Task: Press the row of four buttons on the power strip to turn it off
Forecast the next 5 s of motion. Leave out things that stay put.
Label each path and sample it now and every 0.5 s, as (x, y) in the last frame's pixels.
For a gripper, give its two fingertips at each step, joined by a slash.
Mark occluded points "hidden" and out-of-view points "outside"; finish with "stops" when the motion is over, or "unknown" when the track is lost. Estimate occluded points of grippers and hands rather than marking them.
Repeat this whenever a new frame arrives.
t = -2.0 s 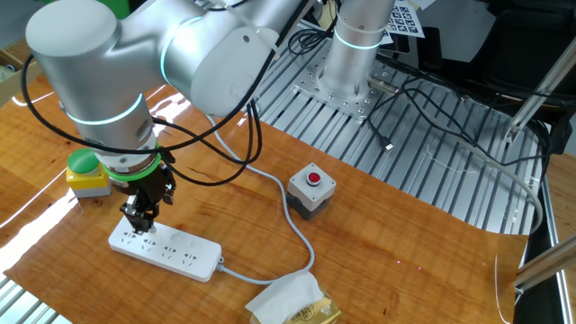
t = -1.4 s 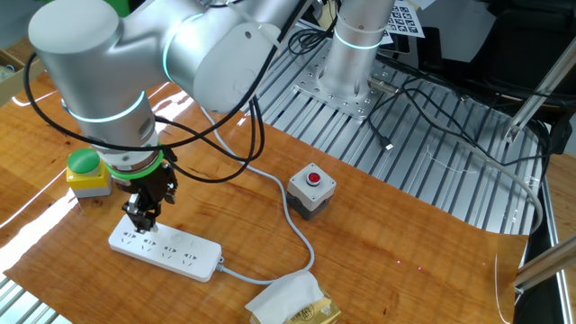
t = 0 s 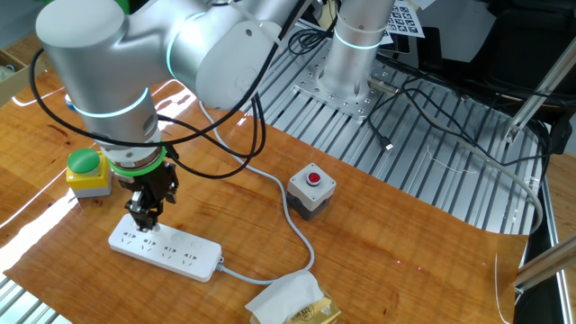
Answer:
gripper: (157, 226)/(171, 202) (157, 226)/(171, 203) (158, 228)/(172, 205) (158, 229)/(172, 206) (158, 229)/(172, 205) (155, 222)/(168, 197) (149, 220)/(162, 196) (141, 226)/(158, 193) (136, 228)/(154, 194) (137, 226)/(152, 197) (138, 225)/(152, 200)

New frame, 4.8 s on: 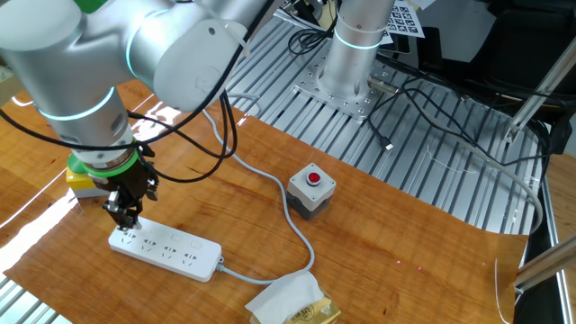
gripper: (139, 225)/(152, 200) (138, 224)/(154, 200) (137, 223)/(153, 199) (139, 218)/(154, 194) (136, 218)/(151, 194) (137, 217)/(152, 193) (137, 219)/(151, 195) (137, 219)/(152, 195) (139, 220)/(153, 197) (139, 222)/(153, 199) (138, 211)/(150, 186)

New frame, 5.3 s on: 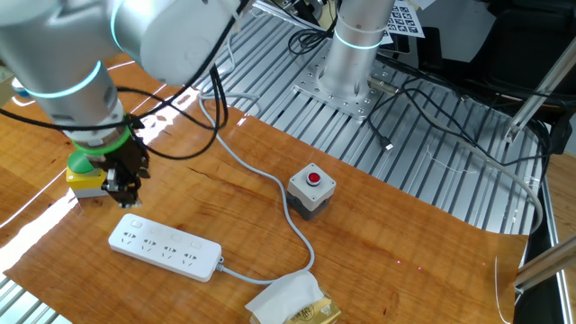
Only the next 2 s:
gripper: (138, 198)/(144, 173) (138, 178)/(136, 173) (134, 170)/(134, 170) (139, 164)/(139, 164) (142, 162)/(142, 162)

